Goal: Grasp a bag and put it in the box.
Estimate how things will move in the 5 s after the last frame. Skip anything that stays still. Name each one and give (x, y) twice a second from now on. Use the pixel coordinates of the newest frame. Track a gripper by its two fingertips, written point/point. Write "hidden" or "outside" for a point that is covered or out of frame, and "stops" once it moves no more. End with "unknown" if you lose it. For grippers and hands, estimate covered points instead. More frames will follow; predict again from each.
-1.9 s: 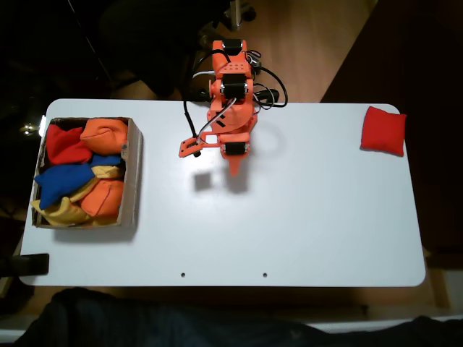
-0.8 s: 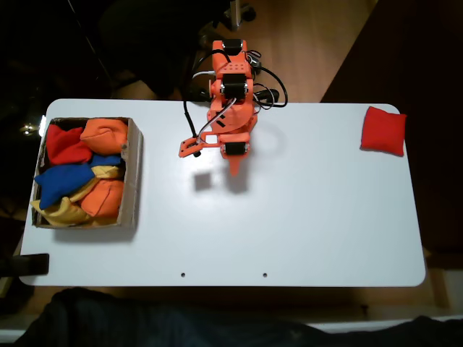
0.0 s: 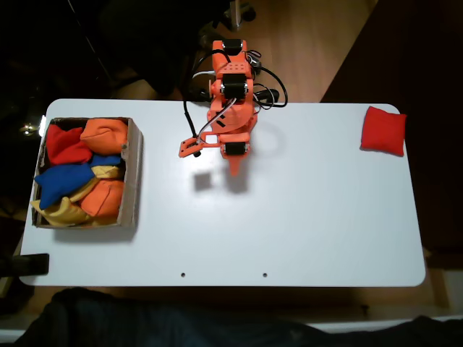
gripper: (234, 175)/(234, 175) (234, 175)/(234, 175) (234, 175)/(234, 175) (238, 175)/(238, 175) (239, 175)/(239, 175) (239, 177)/(239, 177) (241, 179)/(241, 179) (244, 181)/(244, 182) (251, 178)/(251, 178) (263, 172)/(263, 172) (270, 167)/(270, 167)

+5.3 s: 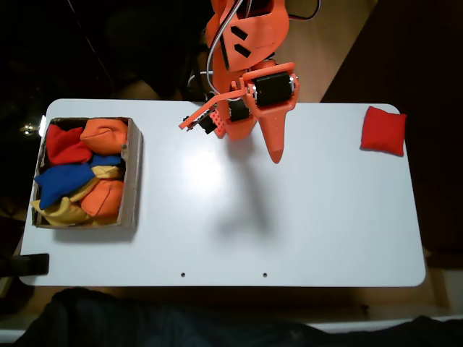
gripper: (278, 165)/(278, 165) (306, 168)/(306, 168) (341, 178)/(341, 178) (366, 188)/(366, 188) (384, 190)/(384, 190) (401, 183)/(401, 183) (413, 161)/(413, 161) (418, 139)/(418, 139) (414, 125)/(414, 125) (406, 123)/(406, 123) (407, 120)/(407, 120)

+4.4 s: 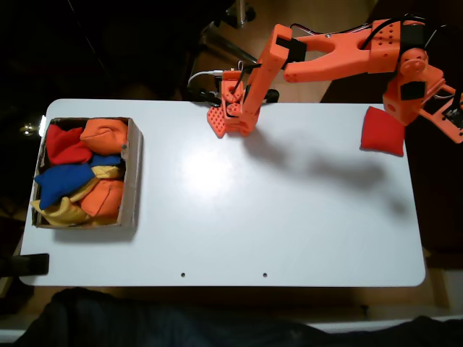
gripper: (408, 123)/(408, 123) (406, 119)/(406, 119) (411, 121)/(411, 121) (411, 128)/(411, 128) (410, 130)/(410, 130) (396, 135)/(396, 135) (383, 136)/(383, 136) (371, 140)/(379, 133) (367, 142)/(386, 125) (364, 143)/(383, 123) (361, 146)/(380, 127)

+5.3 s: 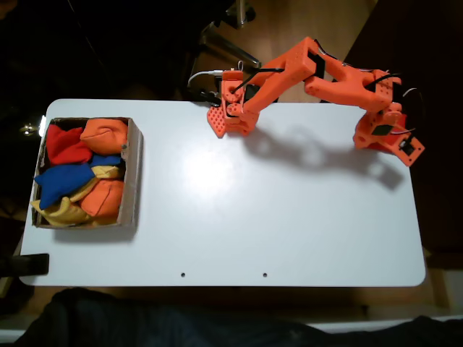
red bean bag: (383, 132) (383, 132) (383, 132) (383, 133) (382, 136) (381, 141) (377, 147) (368, 156) (359, 166) (354, 173) (354, 179)
gripper: (359, 148)/(378, 129) (362, 150)/(378, 133) (360, 152)/(376, 136) (361, 153)/(374, 140) (359, 153)/(366, 145) (358, 156)/(362, 152) (358, 158)/(362, 154) (350, 163)/(354, 160) (350, 167)/(353, 165) (353, 172)/(356, 171) (357, 174)/(360, 173)

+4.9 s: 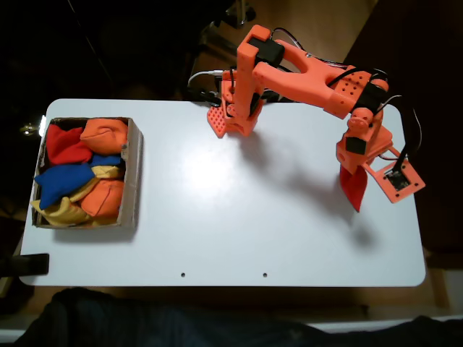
red bean bag: (354, 178) (353, 183) (351, 188) (346, 192) (326, 194) (294, 192) (259, 188) (227, 181) (197, 174) (169, 172) (139, 170)
gripper: (357, 173)/(360, 172) (359, 176)/(362, 174) (356, 176)/(359, 176) (350, 179)/(353, 178) (333, 179)/(336, 178) (293, 177)/(296, 177) (257, 172)/(259, 173) (224, 163)/(225, 164) (196, 156)/(195, 157) (168, 154)/(167, 155) (134, 152)/(132, 153)

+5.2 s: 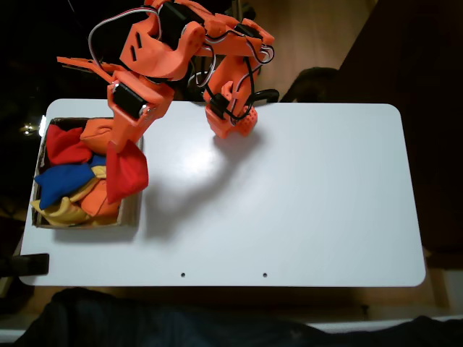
red bean bag: (126, 169) (98, 167) (71, 161) (49, 158) (31, 157) (23, 159) (27, 161) (89, 160) stops
gripper: (121, 152)/(118, 152) (92, 149)/(89, 150) (63, 144)/(60, 144) (39, 141)/(35, 141) (15, 139)/(11, 139) (10, 143)/(5, 143) (10, 145)/(5, 145) outside (2, 144)/outside (18, 145)/outside (38, 148)/outside

